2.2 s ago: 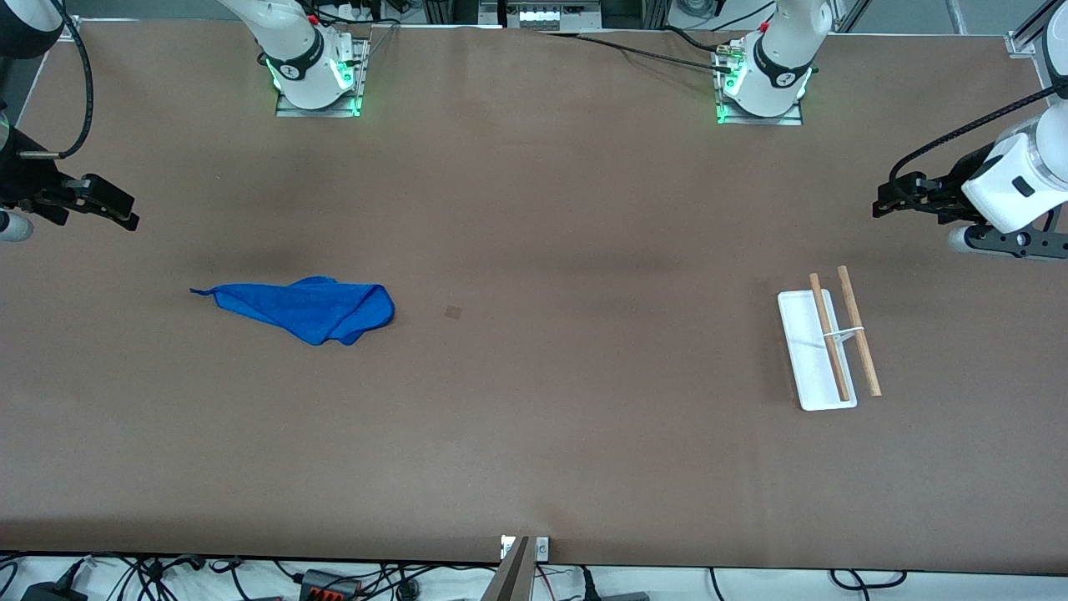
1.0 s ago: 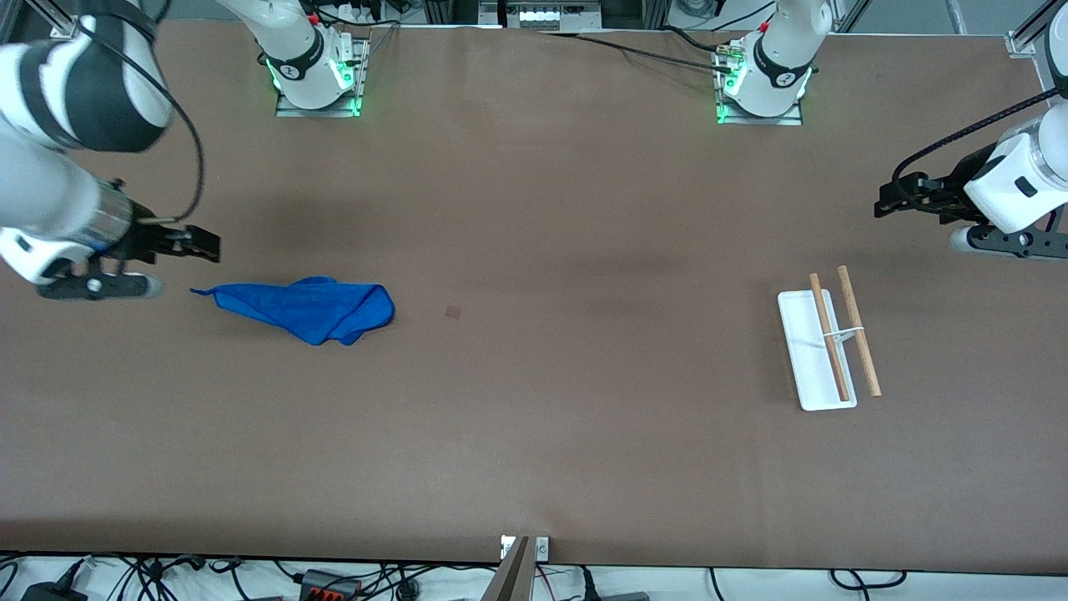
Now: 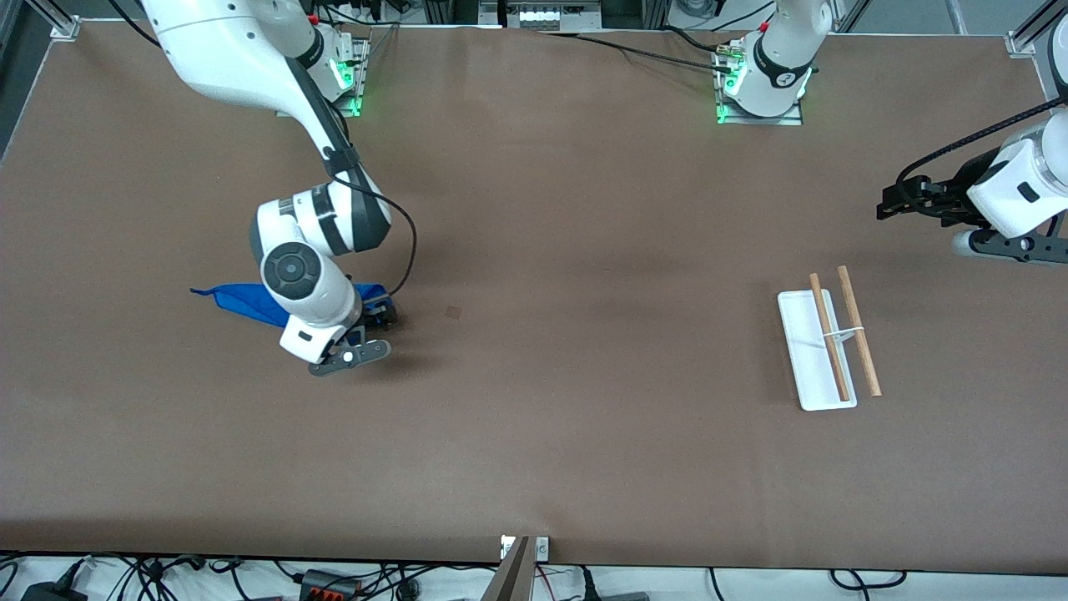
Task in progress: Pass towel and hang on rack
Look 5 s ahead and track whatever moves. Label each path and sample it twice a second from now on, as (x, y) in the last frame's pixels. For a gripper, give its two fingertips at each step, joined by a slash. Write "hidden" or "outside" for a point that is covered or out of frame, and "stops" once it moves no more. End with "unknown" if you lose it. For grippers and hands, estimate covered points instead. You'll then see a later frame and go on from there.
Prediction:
blue towel: (307, 309) (307, 309) (307, 309) (307, 309) (307, 309) (309, 309) (345, 318) (388, 314) (424, 299) (461, 284) (518, 272)
robot's left gripper: (880, 213)/(941, 220) (878, 210)/(938, 217) (878, 210)/(938, 217) (877, 210)/(936, 218) (877, 210)/(936, 218) (877, 210)/(936, 218) (877, 210)/(936, 217) (878, 206)/(937, 213) (873, 205)/(930, 213) (873, 199)/(930, 207) (866, 215)/(913, 242)
robot's right gripper: (336, 340)/(382, 328) (359, 326)/(402, 336) (378, 313)/(409, 332) (375, 309)/(400, 327) (374, 312)/(391, 325) (382, 321)/(383, 321) (376, 319)/(377, 319) (384, 262)/(385, 262) (393, 248)/(394, 248) (464, 230)/(466, 230) (563, 203)/(565, 203)

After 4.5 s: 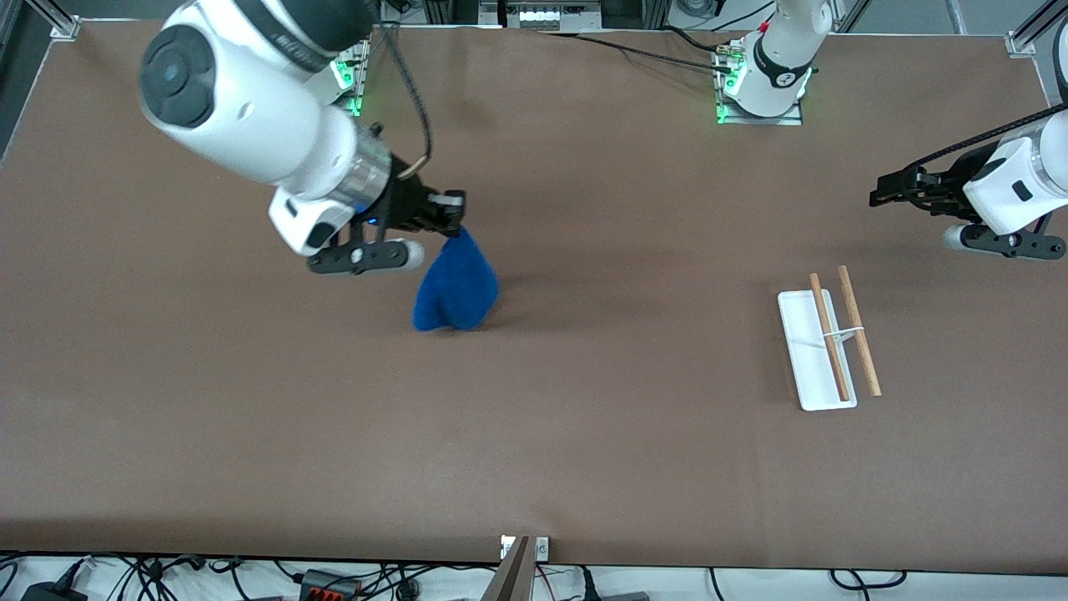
blue towel: (456, 285) (512, 273) (569, 260) (607, 256) (585, 257) (591, 256) (593, 254) (588, 253) (583, 251) (587, 249) (594, 295)
robot's left gripper: (873, 201)/(930, 209) (867, 210)/(915, 234) (812, 253)/(833, 296) (730, 272)/(732, 319) (671, 267)/(665, 316) (637, 260)/(630, 308) (627, 251)/(620, 298) (618, 254)/(610, 298) (583, 263)/(580, 288) (586, 278)/(586, 279) (618, 288)/(618, 290)
robot's right gripper: (453, 232)/(454, 232) (557, 205)/(558, 204) (610, 185)/(611, 185) (616, 182)/(618, 182) (618, 183)/(619, 182) (619, 182)/(620, 182) (620, 181)/(621, 181) (620, 181)/(621, 181) (620, 182)/(621, 181) (618, 184)/(619, 183) (560, 226)/(593, 217)

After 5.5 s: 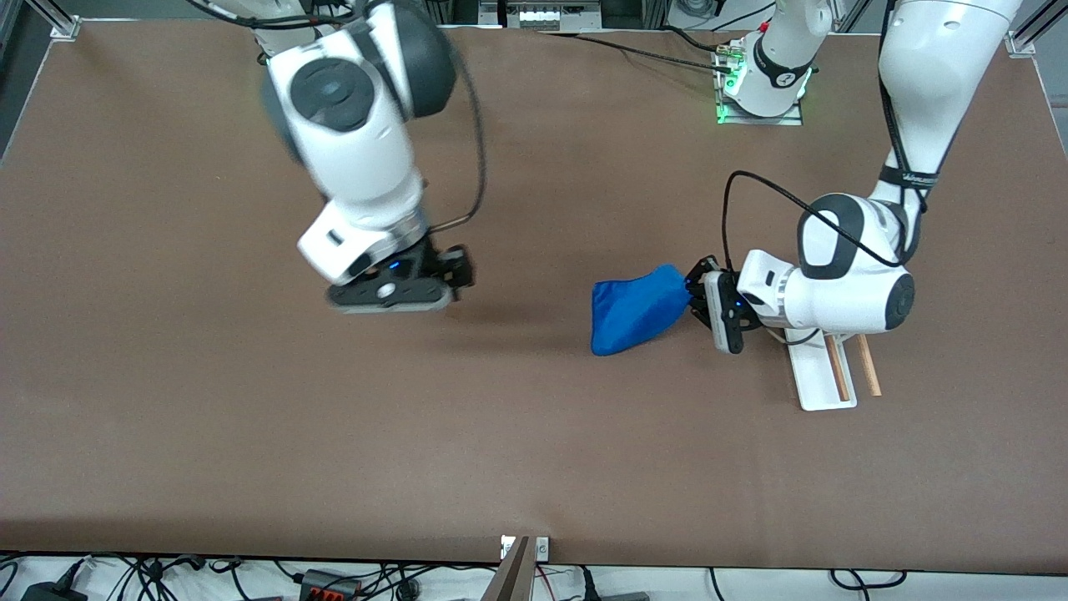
blue towel: (636, 311) (732, 319) (795, 314) (820, 318) (829, 314) stops
robot's left gripper: (671, 292)/(671, 293) (766, 301)/(767, 302) (837, 293)/(838, 295) (877, 297)/(878, 298) (877, 305)/(877, 306) (883, 312)/(883, 313) (880, 303)/(889, 324) (891, 297)/(907, 336) (912, 285)/(925, 328) (945, 267)/(968, 307) (974, 217)/(1010, 248)
robot's right gripper: (389, 298)/(452, 296) (227, 327)/(291, 333) (103, 313)/(166, 328) (10, 283)/(79, 291) (20, 268)/(90, 275) (55, 248)/(119, 254) (53, 252)/(119, 257) (55, 249)/(121, 253) (66, 248)/(131, 251) (67, 245)/(133, 247) (71, 241)/(137, 243)

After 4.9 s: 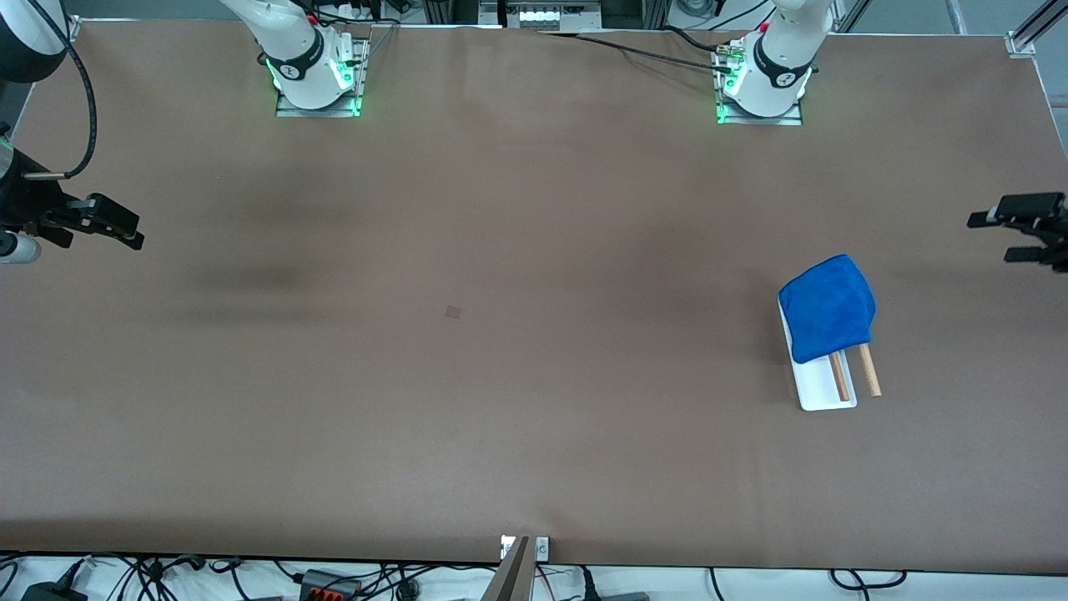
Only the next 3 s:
robot's left gripper: (971, 222)/(1006, 254) (955, 202)/(1000, 229) (916, 199)/(967, 229) (919, 198)/(986, 211) (905, 197)/(976, 186) (886, 193)/(950, 189) (882, 185)/(946, 184)

